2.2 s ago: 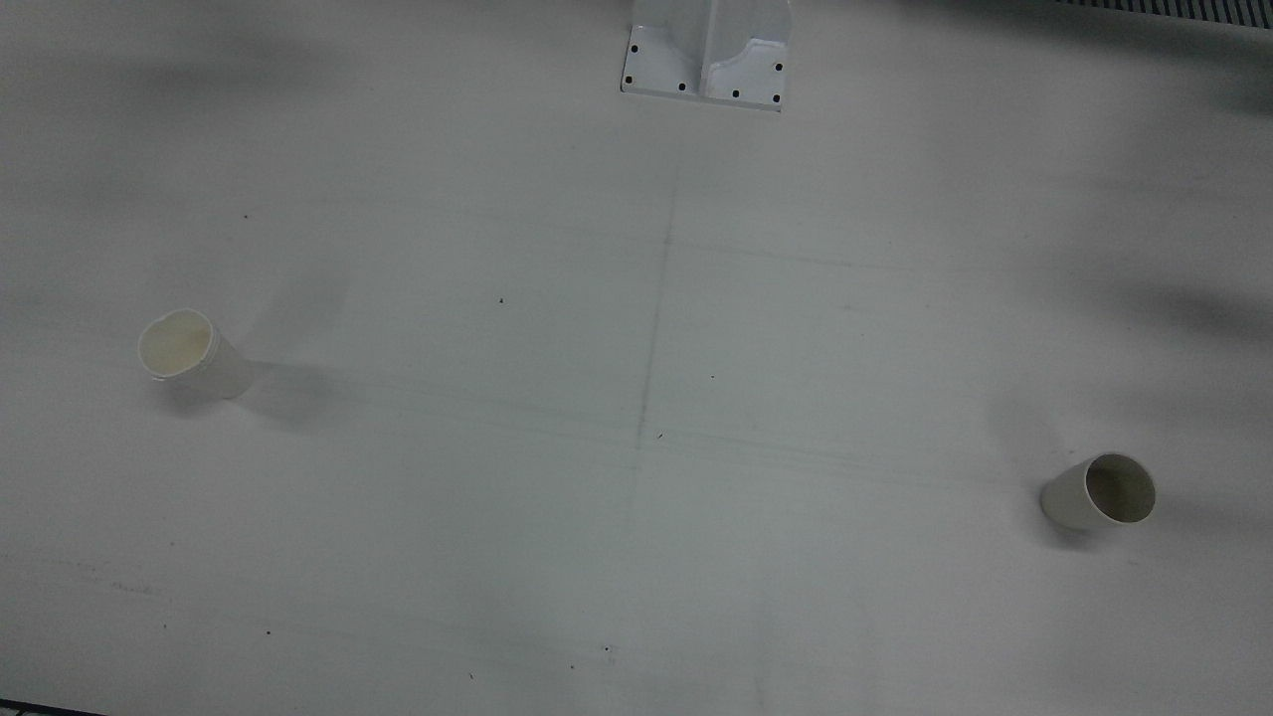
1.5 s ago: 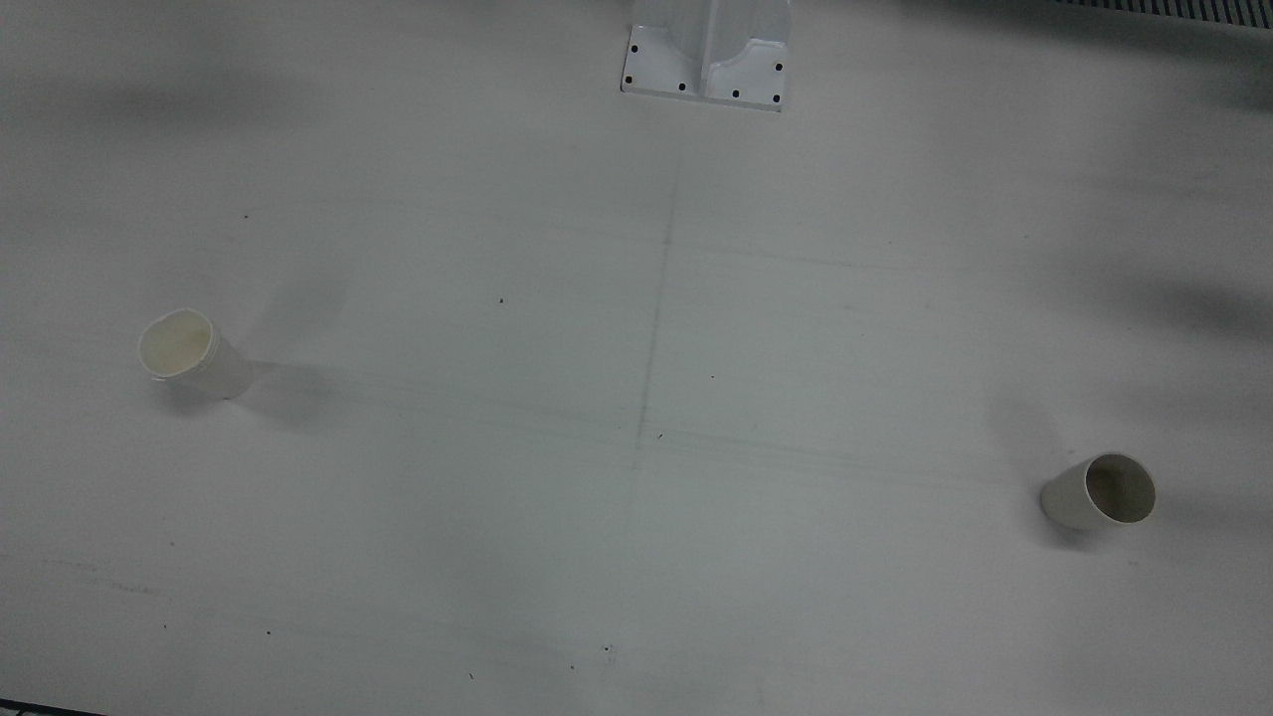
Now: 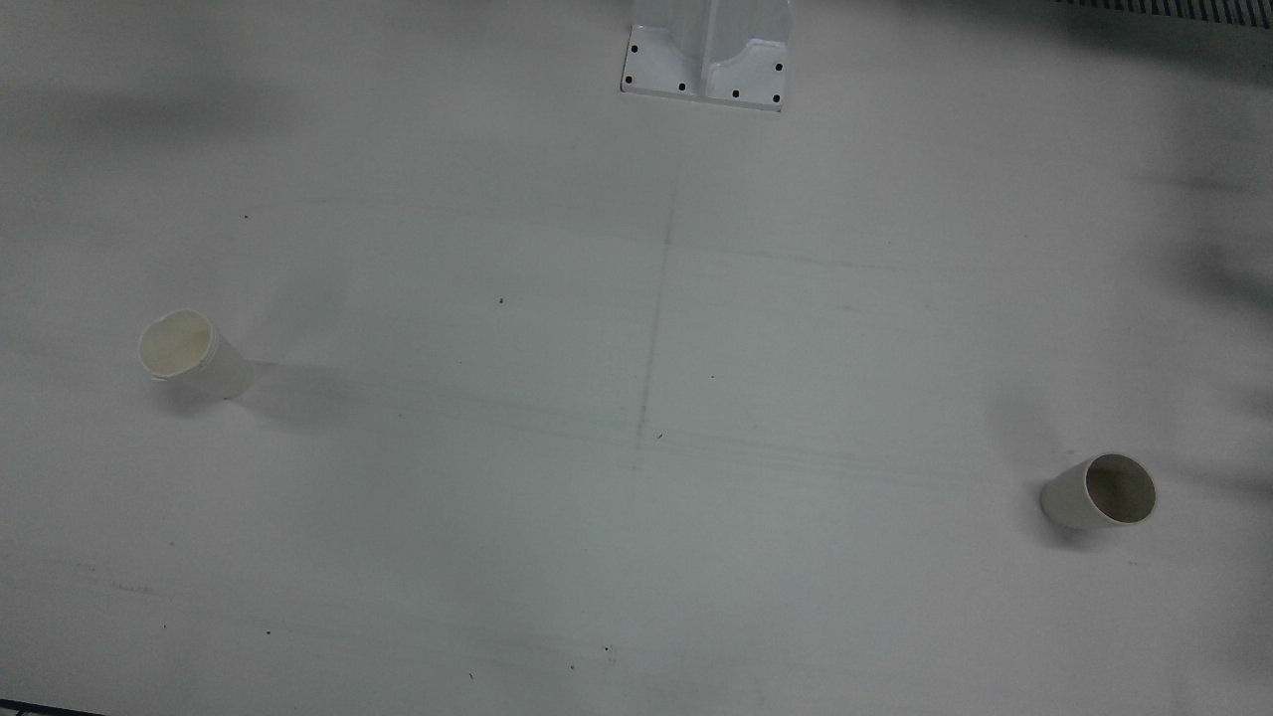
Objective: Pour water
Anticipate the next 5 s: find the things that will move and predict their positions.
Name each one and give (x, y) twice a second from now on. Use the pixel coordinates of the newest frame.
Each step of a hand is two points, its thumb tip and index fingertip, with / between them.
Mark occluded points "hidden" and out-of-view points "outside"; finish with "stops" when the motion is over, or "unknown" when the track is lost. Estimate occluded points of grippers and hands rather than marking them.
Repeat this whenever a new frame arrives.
right robot hand: outside outside (1186, 411)/(1269, 604) (1166, 416)/(1242, 611) (1139, 420)/(1205, 612) (1097, 420)/(1145, 596) (1087, 420)/(1124, 592) (1079, 421)/(1107, 589) (1071, 424)/(1092, 584) (1062, 430)/(1082, 576) (1054, 435)/(1072, 566)

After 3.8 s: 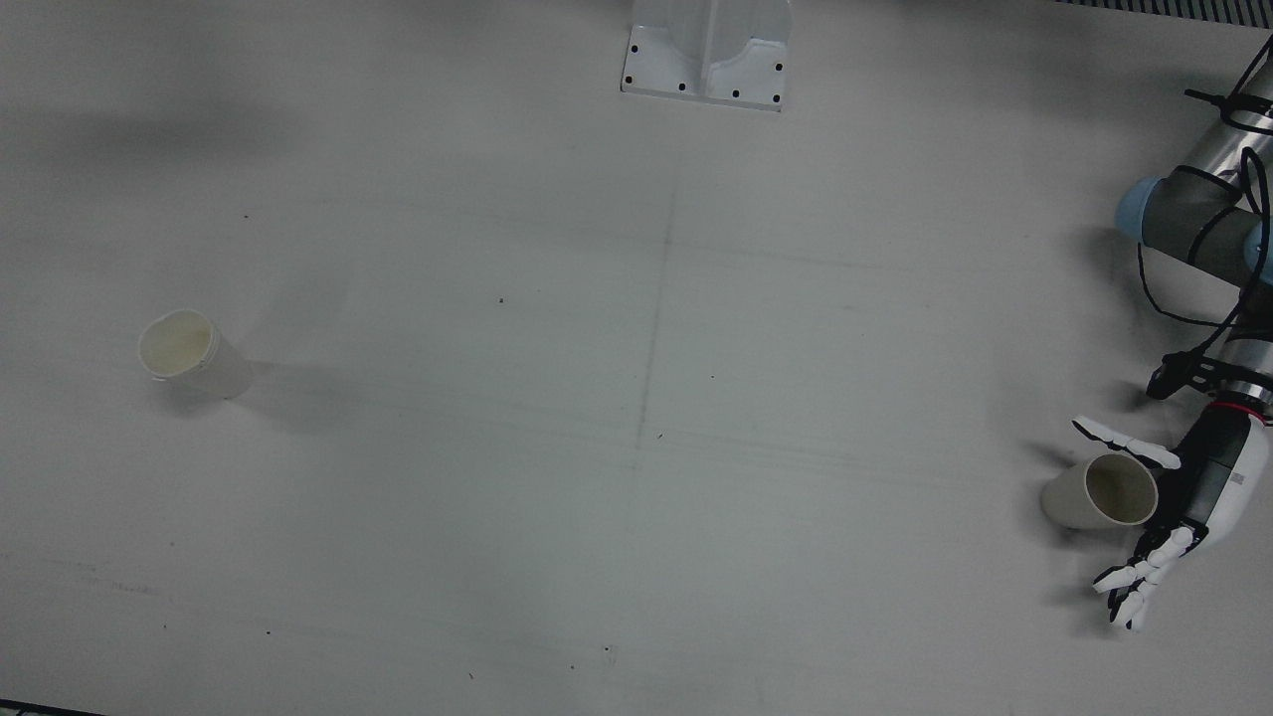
grayish paper cup: (1098, 493) (1098, 493) (1098, 493) (1098, 493) (1097, 491) (1095, 489) (1100, 489) (1124, 493) (1158, 496) (1191, 499) (1222, 486)
right robot hand: (1074, 422)/(1096, 587) (1066, 428)/(1086, 579) (1057, 434)/(1075, 571) (1054, 434)/(1068, 538) (1052, 432)/(1066, 520) (1050, 431)/(1066, 512) (1054, 441)/(1071, 510) (1076, 456)/(1094, 516) (1106, 459)/(1128, 522) (1136, 463)/(1161, 527) (1172, 450)/(1202, 510)

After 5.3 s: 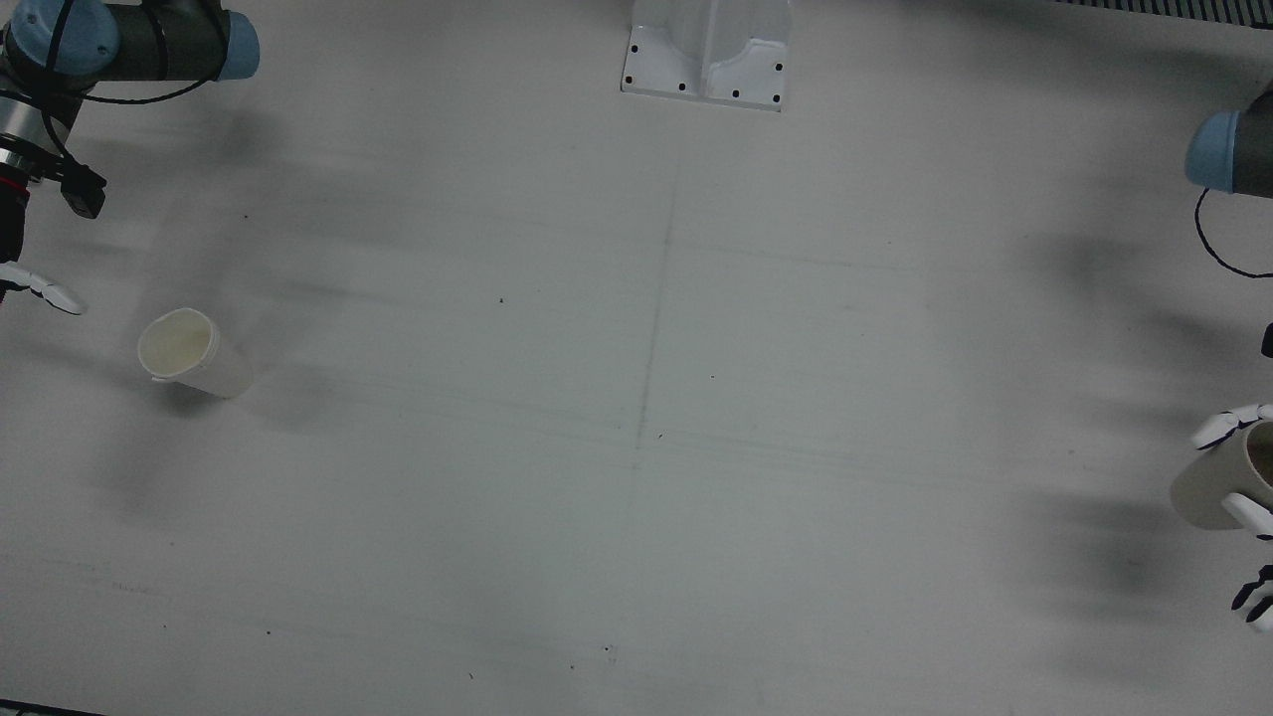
grayish paper cup: (1241, 477) (1252, 477) (1262, 477) (1265, 466) (1267, 453) (1266, 452) (1265, 452) (1264, 449) (1261, 443) (1254, 435) (1248, 427)
left robot hand: (84, 310)/(0, 390) (100, 304)/(0, 382) (116, 297)/(0, 375) (150, 287)/(0, 361) (185, 276)/(0, 346) (191, 280)/(7, 356) (191, 287)/(14, 369) (209, 295)/(36, 385) (227, 304)/(51, 399) (217, 315)/(34, 407) (206, 326)/(17, 414)
right robot hand: (1195, 442)/(1227, 499) (1204, 441)/(1239, 497) (1213, 440)/(1250, 495) (1214, 429)/(1251, 483) (1215, 418)/(1251, 470) (1215, 416)/(1250, 467) (1214, 416)/(1248, 466) (1213, 413)/(1247, 463) (1211, 407)/(1244, 457) (1206, 401)/(1236, 449) (1200, 395)/(1229, 441)

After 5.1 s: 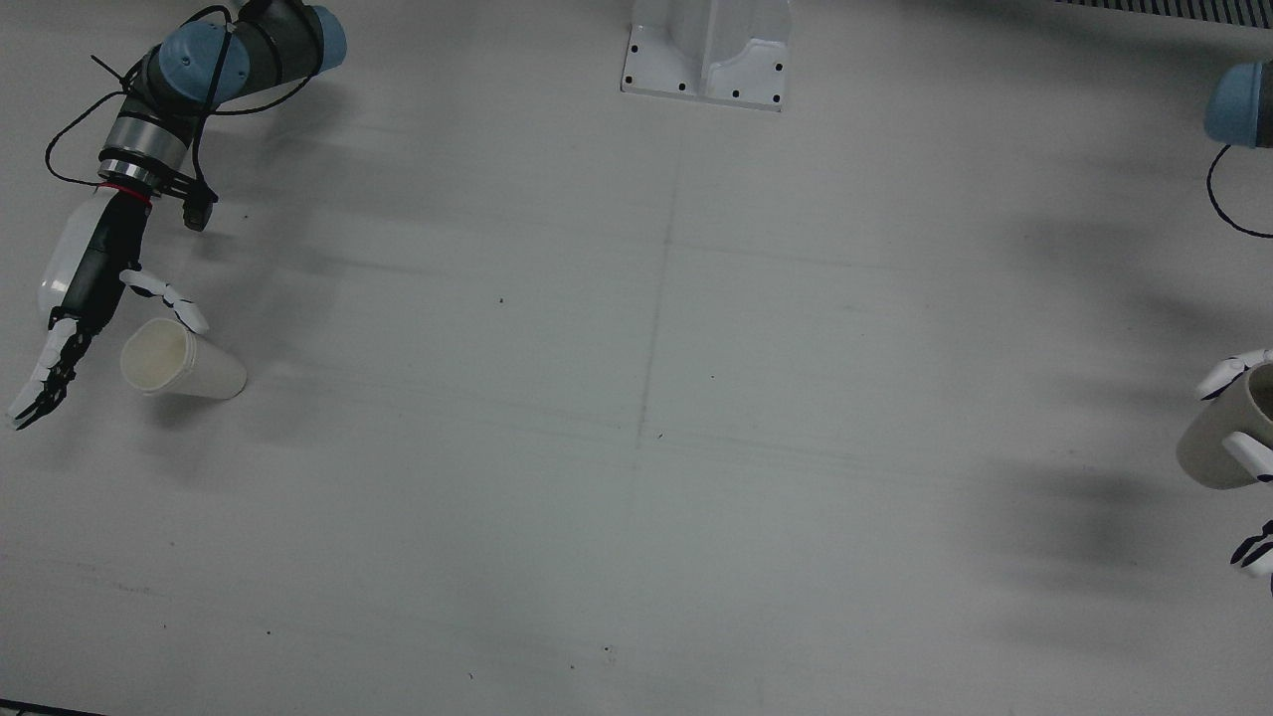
grayish paper cup: (1247, 426) (1256, 418) (1264, 410) (1271, 402) (1271, 395) (1271, 387) (1271, 382) hidden hidden hidden hidden
left robot hand: (205, 328)/(14, 416) (223, 323)/(38, 415) (241, 318)/(63, 414) (250, 314)/(77, 413) (231, 314)/(56, 410) (212, 314)/(34, 408) (202, 315)/(24, 407) (225, 319)/(53, 413) (245, 322)/(77, 418) (245, 324)/(76, 420) (252, 328)/(84, 425)
right robot hand: (1199, 394)/(1227, 440) (1212, 384)/(1239, 430) (1224, 374)/(1252, 419) (1233, 366)/(1261, 412) outside outside outside outside outside outside outside

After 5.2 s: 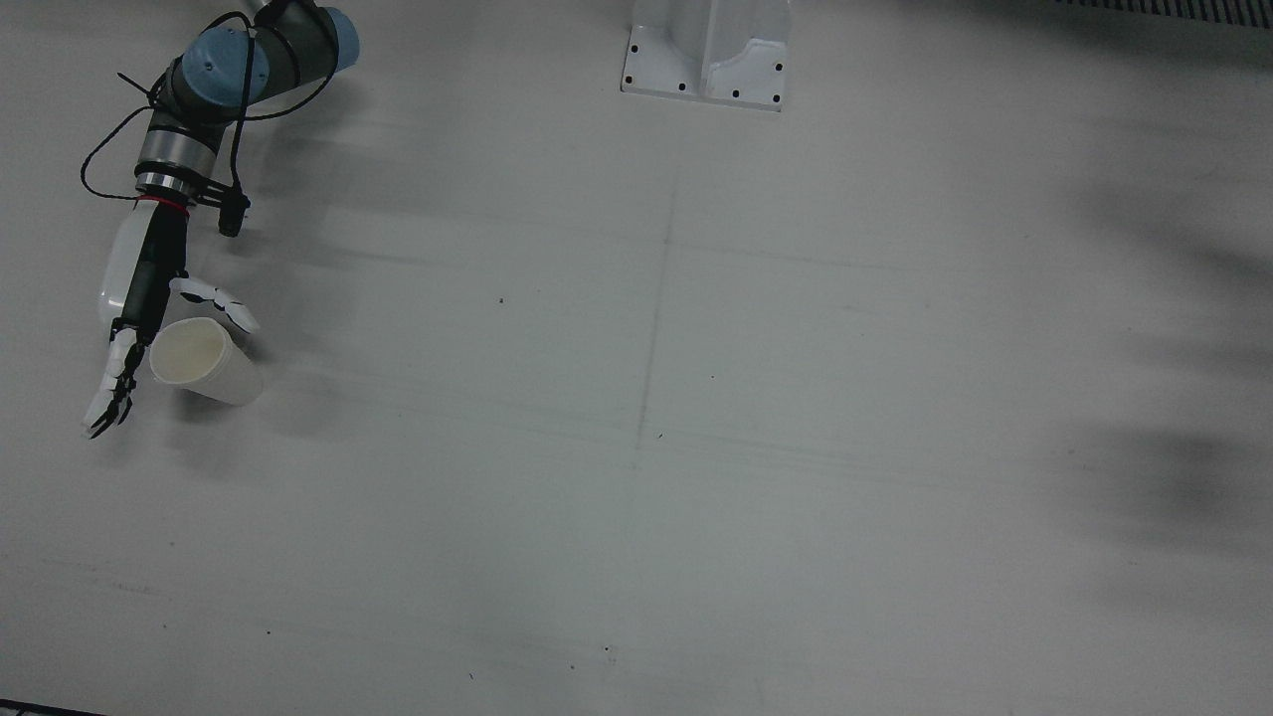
white paper cup: (205, 362) (205, 362) (210, 362) (208, 358) (171, 340) (134, 322) (57, 297) (61, 272) (92, 248) (124, 228) (164, 224)
grayish paper cup: hidden hidden hidden hidden hidden hidden (1239, 384) (1149, 359) (1031, 327) (937, 300) (927, 291)
left robot hand: (255, 330)/(88, 428) (257, 334)/(89, 436) (271, 340)/(152, 425) (278, 343)/(222, 402) (241, 340)/(184, 384) (204, 336)/(146, 365) (131, 317)/(61, 342) (137, 298)/(67, 320) (169, 279)/(103, 299) (201, 263)/(140, 281) (235, 258)/(179, 276)
right robot hand: outside outside outside outside outside outside (1197, 346)/(1219, 388) (1125, 316)/(1116, 359) (1030, 276)/(982, 320) (954, 243)/(875, 289) (940, 233)/(862, 282)

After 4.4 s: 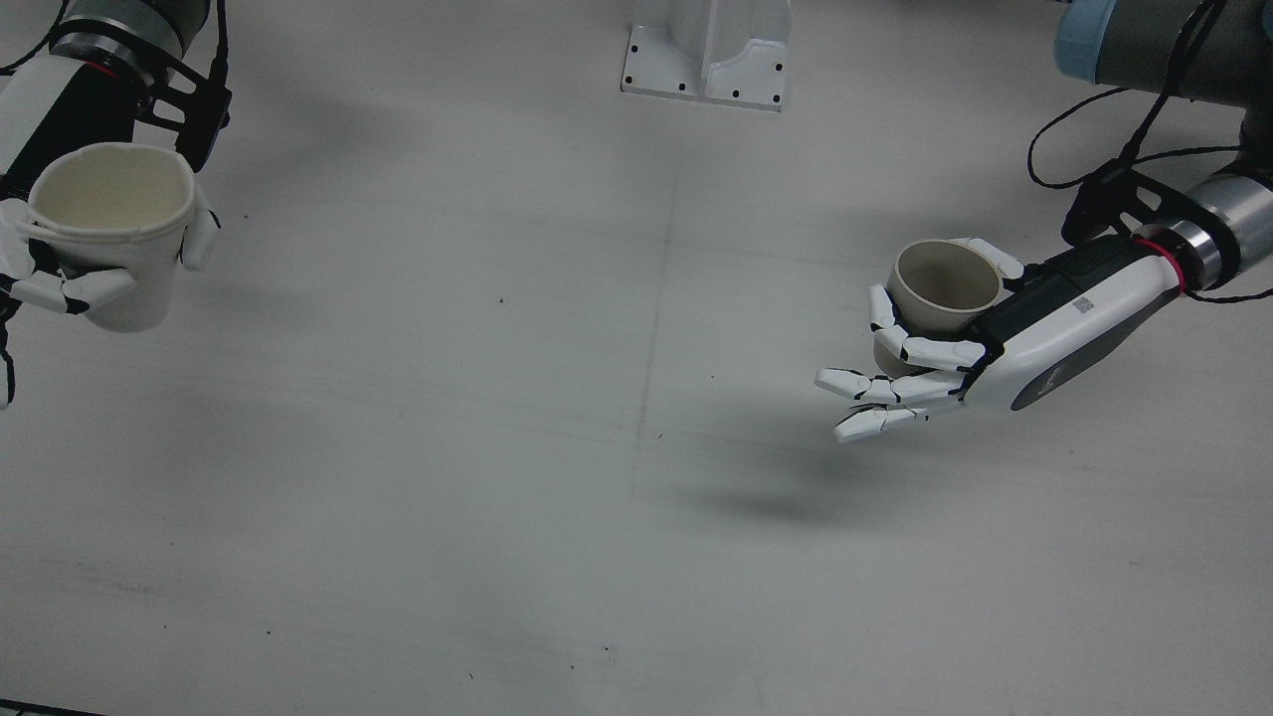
white paper cup: (115, 229) (155, 225) (195, 222) (210, 220) (224, 216) (259, 206) (294, 197) (359, 143) (423, 89) (426, 74) (400, 77)
grayish paper cup: (939, 302) (929, 293) (920, 283) (911, 282) (873, 274) (767, 239) (661, 205) (620, 205) (580, 205) stops
left robot hand: (193, 264)/(131, 282) (227, 259)/(170, 277) (262, 254)/(209, 272) (276, 252)/(223, 269) (288, 248)/(236, 263) (318, 238)/(271, 252) (348, 229)/(306, 241) (395, 185)/(364, 200) (443, 141)/(421, 158) (439, 131)/(419, 150) (411, 136)/(389, 157)
right robot hand: (957, 245)/(877, 290) (943, 235)/(865, 284) (929, 226)/(853, 277) (919, 224)/(843, 276) (883, 217)/(807, 268) (785, 191)/(707, 232) (687, 165)/(607, 197) (649, 165)/(567, 197) (611, 165)/(528, 197) stops

